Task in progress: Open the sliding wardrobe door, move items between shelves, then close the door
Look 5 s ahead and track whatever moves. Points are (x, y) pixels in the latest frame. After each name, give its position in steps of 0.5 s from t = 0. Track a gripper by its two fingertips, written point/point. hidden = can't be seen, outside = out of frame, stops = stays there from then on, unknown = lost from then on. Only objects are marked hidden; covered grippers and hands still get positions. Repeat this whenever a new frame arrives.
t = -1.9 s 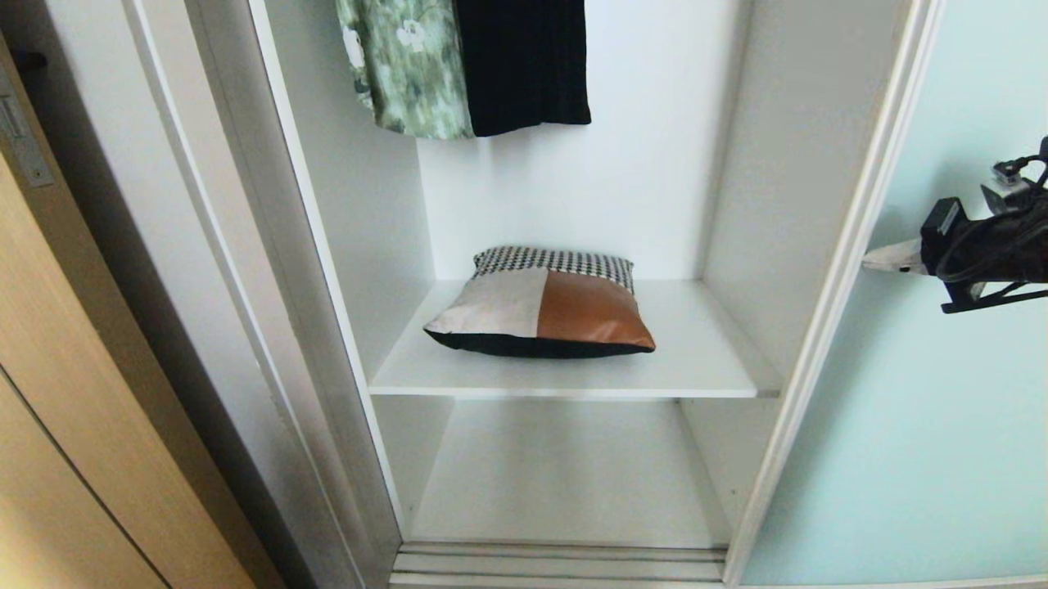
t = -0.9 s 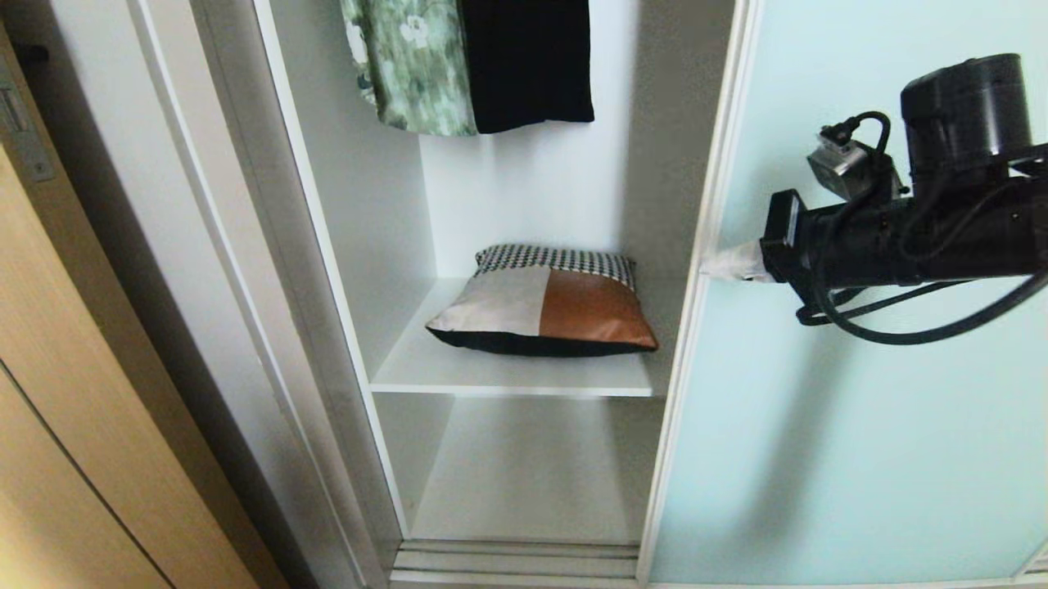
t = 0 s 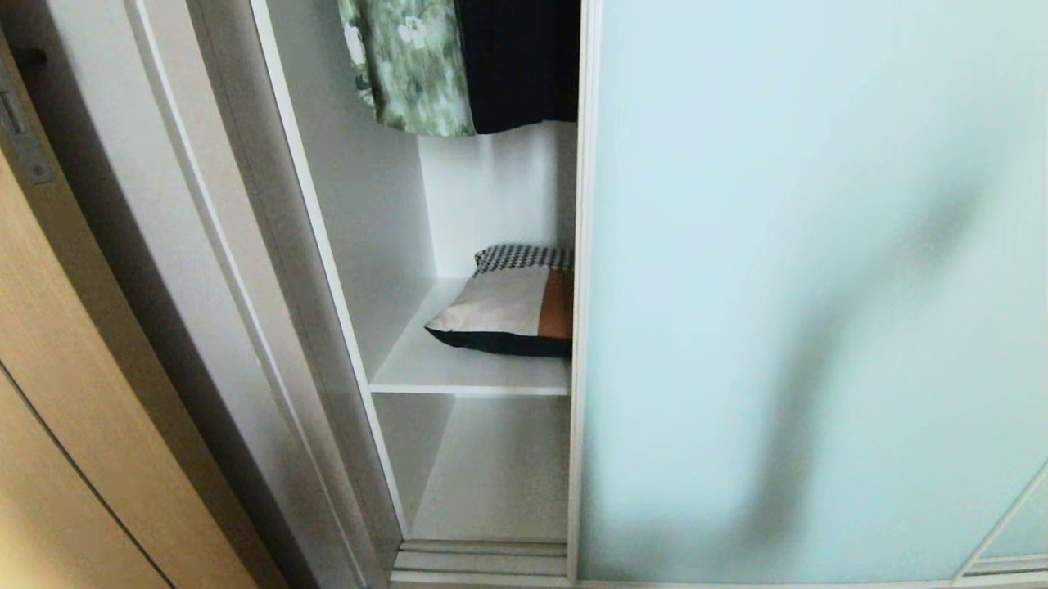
pale blue sliding wardrobe door: (811, 294) (794, 291) (784, 288) (778, 288) (778, 288) (778, 288) (778, 288) (774, 287) (765, 285) stops
robot's right gripper: outside outside outside outside outside outside outside outside outside (1038, 272)/(1039, 273) outside

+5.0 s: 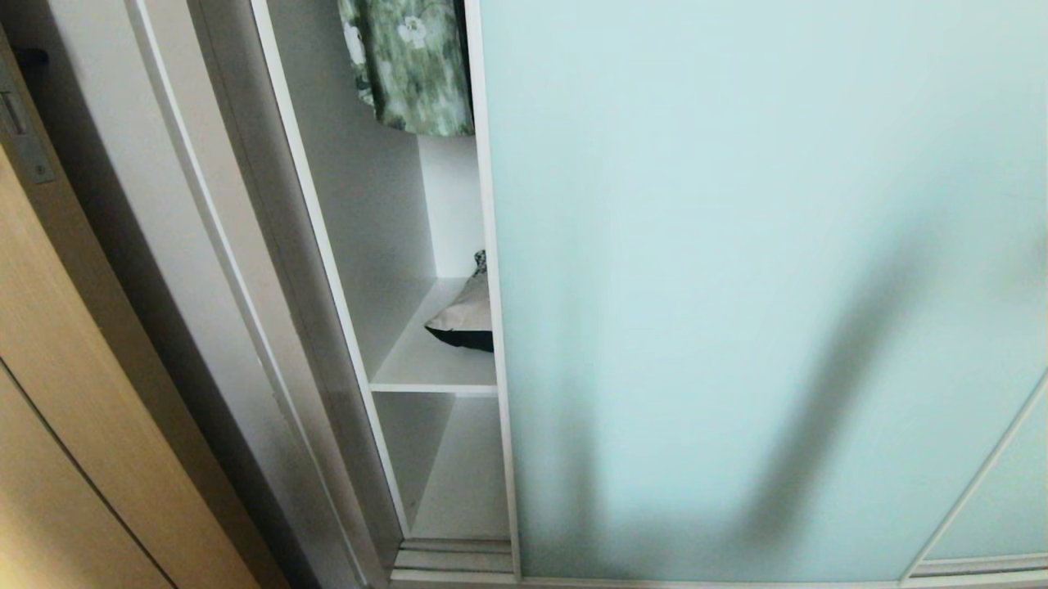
pale blue sliding wardrobe door: (758, 283) (758, 283) (758, 283) (758, 283) (758, 283) (758, 283) (748, 280) (719, 273) (667, 263) (618, 259) (624, 259)
robot's right gripper: outside outside outside outside outside outside outside (1020, 333)/(1021, 334) (969, 332)/(970, 333) (957, 331)/(957, 332) (933, 330)/(934, 331)

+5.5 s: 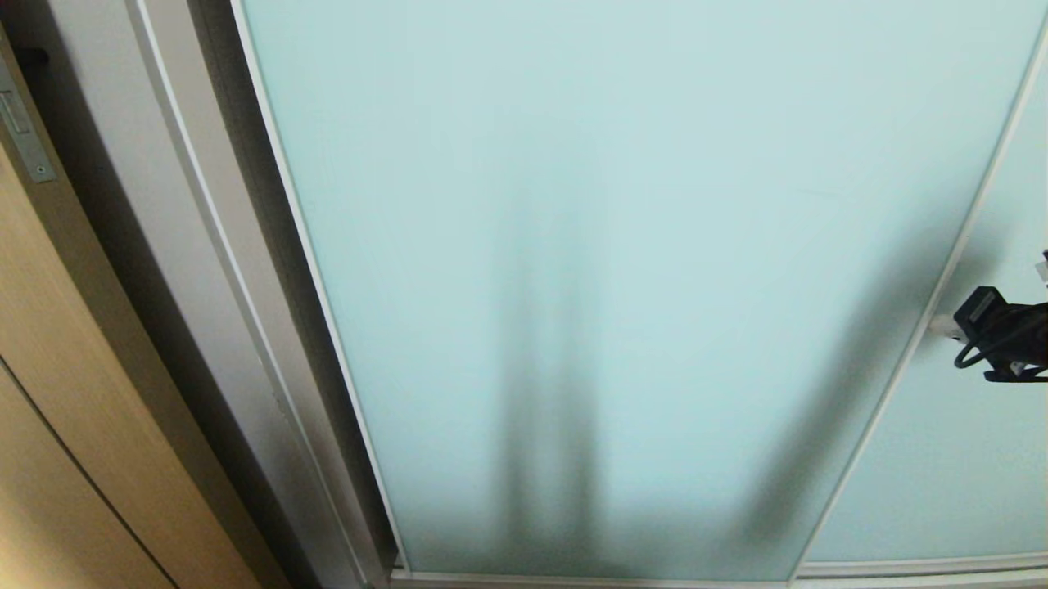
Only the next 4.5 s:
robot's right gripper: (924, 326)/(925, 327) (927, 326)/(927, 327) (922, 329)/(923, 330) (933, 330)/(934, 331) outside outside outside outside outside outside/(852, 507)

